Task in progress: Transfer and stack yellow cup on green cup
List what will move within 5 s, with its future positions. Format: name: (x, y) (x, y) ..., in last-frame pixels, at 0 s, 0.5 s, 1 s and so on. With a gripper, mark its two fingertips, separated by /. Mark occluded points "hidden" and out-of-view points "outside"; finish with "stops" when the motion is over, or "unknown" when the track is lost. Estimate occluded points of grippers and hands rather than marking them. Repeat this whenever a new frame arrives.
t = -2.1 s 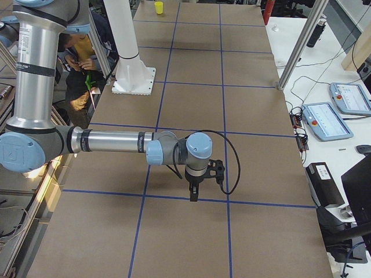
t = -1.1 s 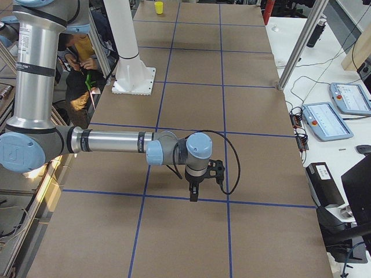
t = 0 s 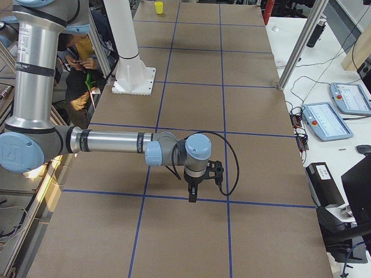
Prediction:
robot's left gripper: outside outside outside outside outside outside outside outside (165, 4)/(170, 1) (165, 8)/(169, 5) (163, 9)/(167, 6)
robot's right gripper: (192, 179)/(192, 199) (190, 180)/(189, 200) (188, 182)/(187, 201) (185, 183)/(184, 203) (180, 187)/(178, 207) (176, 188)/(174, 208) stops

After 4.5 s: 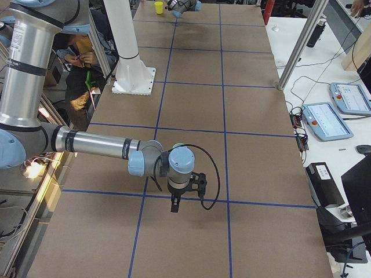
robot's left gripper: (165, 8)/(169, 5) (163, 9)/(167, 6) (160, 9)/(164, 6) (158, 9)/(161, 5) (157, 9)/(159, 5) (156, 9)/(158, 5) (155, 7)/(157, 4) outside outside outside outside

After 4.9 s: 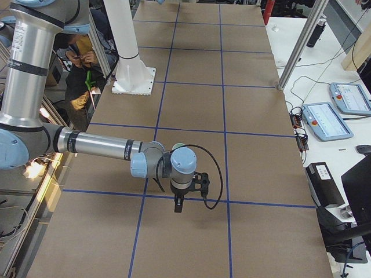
yellow cup: hidden hidden hidden hidden hidden hidden hidden (217, 6) (209, 24) (202, 42) (202, 46)
robot's left gripper: outside outside outside outside outside outside outside (221, 11)/(211, 11) (209, 35)/(198, 34) (207, 46)/(196, 45) (207, 49)/(196, 49)
robot's right gripper: (180, 188)/(178, 208) (182, 187)/(182, 207) (186, 185)/(186, 205) (190, 181)/(192, 200) (197, 175)/(200, 194) (203, 171)/(206, 190) (212, 162)/(217, 181) (223, 143)/(228, 161) (234, 105)/(238, 122) (232, 71)/(234, 87) (222, 52)/(222, 68)

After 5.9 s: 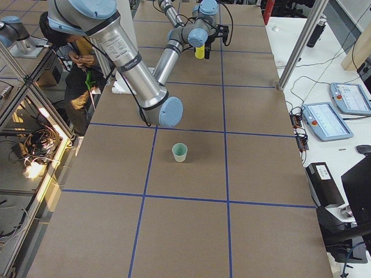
yellow cup: (200, 50) (200, 51) (200, 51) (200, 51) (200, 51) (200, 52) (202, 53) (208, 57) (215, 61) (233, 69) (234, 84)
robot's left gripper: (205, 52)/(195, 52) (205, 52)/(195, 52) (205, 53)/(195, 52) (205, 53)/(195, 53) (204, 54)/(194, 53) (204, 54)/(194, 53) (206, 53)/(192, 52) (208, 52)/(195, 52) (211, 53)/(197, 53) (218, 53)/(206, 55) (229, 52)/(219, 57)
robot's right gripper: (207, 46)/(205, 58) (203, 47)/(202, 59) (202, 49)/(201, 60) (200, 50)/(201, 59) (200, 53)/(200, 57) (200, 55)/(200, 55) (201, 56)/(201, 57) (203, 59)/(203, 60) (214, 65)/(214, 65) (231, 73)/(231, 73) (234, 88)/(233, 89)

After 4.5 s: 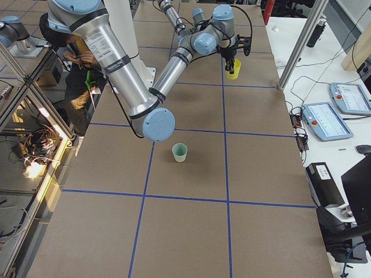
yellow cup: (233, 69) (234, 85) (231, 98) (228, 112) (219, 118) (210, 125) (201, 131) (192, 138) (183, 145) (180, 148) (180, 150)
robot's left gripper: (218, 53)/(206, 56) (229, 52)/(219, 57) (235, 44)/(228, 51) (237, 29)/(231, 37) (237, 7)/(231, 14) outside/(224, 0) outside/(213, 0) stops
robot's right gripper: (232, 73)/(232, 74) (233, 88)/(233, 89) (233, 100)/(233, 101) (229, 115)/(229, 116) (219, 131)/(219, 132) (210, 135)/(210, 136) (201, 135)/(201, 136) (186, 145)/(186, 145) (181, 149)/(181, 149) stops

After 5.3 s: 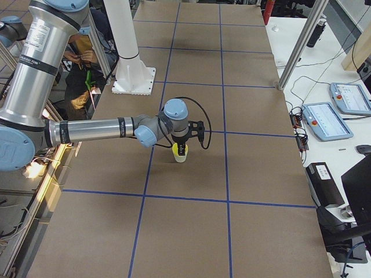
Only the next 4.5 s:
robot's left gripper: outside/(211, 0) outside/(210, 1) outside/(210, 1) outside/(209, 1) outside/(204, 2) stops
robot's right gripper: (184, 142)/(184, 154) (189, 142)/(189, 159) (201, 160)/(202, 178) (201, 173)/(203, 193) (199, 175)/(200, 195) (198, 174)/(200, 194) (198, 175)/(199, 195) (197, 176)/(198, 196) stops

